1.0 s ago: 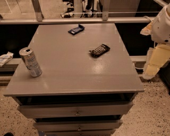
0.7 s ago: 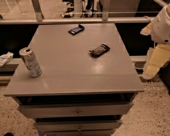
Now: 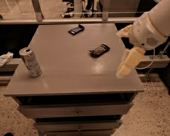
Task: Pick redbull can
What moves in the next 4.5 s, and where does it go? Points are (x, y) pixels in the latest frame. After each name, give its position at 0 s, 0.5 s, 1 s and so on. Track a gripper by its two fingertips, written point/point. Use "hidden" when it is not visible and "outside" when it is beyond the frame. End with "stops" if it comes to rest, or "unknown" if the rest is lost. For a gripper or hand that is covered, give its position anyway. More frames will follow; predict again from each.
silver Red Bull can: (31, 62) (31, 62) (31, 62) (31, 62) (31, 62) (31, 62) (31, 62) (31, 62) (31, 62) (39, 57)
robot gripper: (119, 76)/(117, 34) (92, 83)/(92, 40) (83, 84)/(84, 41) (63, 76)/(70, 38) (40, 70)/(53, 37) (29, 71)/(45, 40) (18, 74)/(36, 43) (12, 72)/(27, 47) (13, 67)/(23, 51) (22, 60)/(31, 47)

